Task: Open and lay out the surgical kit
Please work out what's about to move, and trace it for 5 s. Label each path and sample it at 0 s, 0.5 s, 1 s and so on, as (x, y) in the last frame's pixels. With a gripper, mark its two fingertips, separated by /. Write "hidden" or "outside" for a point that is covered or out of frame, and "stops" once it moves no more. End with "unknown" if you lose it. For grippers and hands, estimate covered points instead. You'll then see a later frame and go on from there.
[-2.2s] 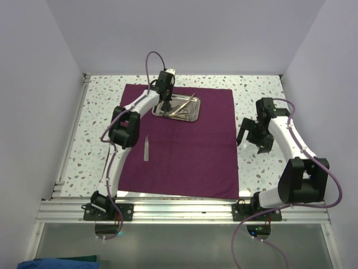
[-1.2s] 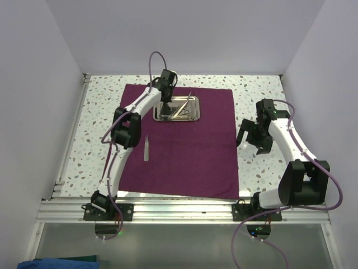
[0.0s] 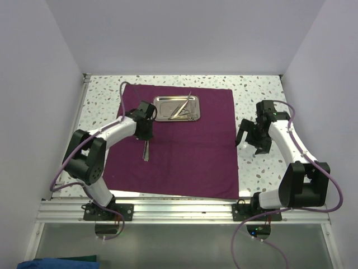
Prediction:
small steel tweezers: (146, 147) (149, 155) stops
shiny pointed tweezers: (181, 109) (181, 109) (180, 109) (179, 109) (174, 109) (169, 110) (167, 111) stops
robot's left gripper: (147, 139)/(148, 139) (154, 113)/(164, 113) (169, 109)/(177, 110) (173, 111)/(178, 113) (173, 111)/(173, 111) (164, 103)/(179, 107) (158, 106)/(171, 108) (155, 110)/(164, 112) (157, 104)/(167, 107) (163, 110)/(171, 112) (163, 115)/(168, 117)

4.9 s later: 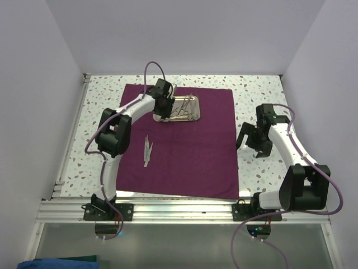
shiny pointed tweezers: (166, 113) (165, 112) (166, 112) (172, 134) (171, 145) stops
thin steel instrument: (178, 108) (178, 108) (178, 108) (178, 108) (178, 108) (178, 108) (178, 108) (178, 108) (178, 108) (177, 108) (168, 107)
robot's left gripper: (163, 115)/(169, 117) (164, 117)/(165, 117) (166, 108)/(166, 108) (174, 137)/(174, 137) (163, 145)/(179, 146) (171, 104)/(188, 108) (175, 103)/(188, 108) (175, 103)/(185, 106) (176, 104)/(183, 106) (178, 104)/(179, 105) (166, 97)/(167, 97)

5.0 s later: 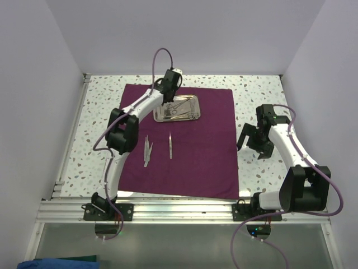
thin steel instrument: (167, 106) (161, 119) (163, 145) (167, 147) stops
thin steel instrument: (181, 115) (181, 115) (181, 115) (181, 115) (181, 115) (181, 115) (181, 115) (181, 115) (178, 114) (167, 116) (163, 144)
robot's left gripper: (166, 97)/(167, 97) (161, 114)/(162, 115) (163, 145)/(164, 145) (164, 142)/(174, 143) (173, 108)/(185, 112) (177, 109)/(185, 113) (181, 112)/(186, 115) (181, 113)/(183, 114) (179, 112)/(179, 112) (168, 113)/(168, 113) (164, 143)/(164, 143)

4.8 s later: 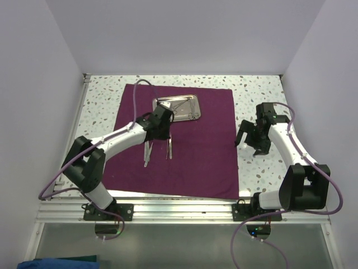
thin steel instrument: (163, 138) (164, 148) stops
ring-handled forceps: (179, 106) (179, 106) (179, 106) (179, 106) (179, 106) (177, 105) (174, 104) (171, 105) (166, 102) (184, 128) (195, 148)
robot's left gripper: (165, 135)/(165, 135) (163, 145)/(169, 145) (165, 111)/(178, 114) (180, 95)/(190, 101) (184, 97)/(192, 102) (183, 100)/(187, 102) (177, 99)/(179, 100) (177, 100)/(177, 100) (170, 95)/(170, 95) (183, 114)/(183, 114) (197, 140)/(197, 140)

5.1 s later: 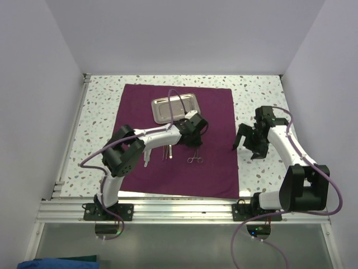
steel surgical scissors: (192, 108) (192, 108) (192, 108) (192, 108) (192, 108) (191, 108) (191, 113) (198, 127) (203, 140) (197, 154) (197, 155)
robot's left gripper: (197, 145)/(199, 144) (183, 128)/(194, 128) (139, 117)/(149, 116) (131, 123)/(141, 122) (126, 128)/(136, 125) (122, 139)/(131, 136) (125, 140)/(134, 137) (126, 134)/(138, 131) (127, 129)/(146, 126) (141, 122)/(141, 122) (141, 123)/(141, 123)
robot's right gripper: (233, 149)/(251, 157) (211, 116)/(229, 121) (187, 90)/(203, 96) (181, 96)/(197, 99) (186, 107)/(197, 109) (189, 111)/(190, 111) (190, 111)/(190, 111) (193, 101)/(193, 101) (201, 148)/(202, 148) (187, 145)/(203, 144) (181, 96)/(195, 98)

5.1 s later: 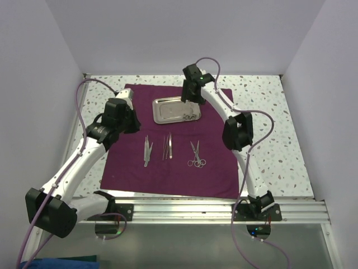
slim ring-handled clamp: (190, 109) (190, 110) (188, 110) (177, 110) (175, 110) (175, 110) (175, 110) (175, 110) (175, 110) (179, 114) (180, 115)
robot's left gripper: (140, 124)/(140, 124) (136, 125)/(136, 125) (135, 125)/(135, 125) (135, 125)/(135, 125) (135, 126)/(135, 126) (132, 130)/(132, 130) (129, 137)/(129, 137) stops
robot's right gripper: (185, 102)/(198, 104) (186, 111)/(192, 111) (190, 113)/(190, 113) (184, 110)/(184, 110) (175, 100)/(186, 101) (167, 116)/(176, 116) (170, 115)/(176, 116) (172, 115)/(178, 115) (174, 116)/(177, 116) (181, 123)/(184, 123) (182, 123)/(182, 123)

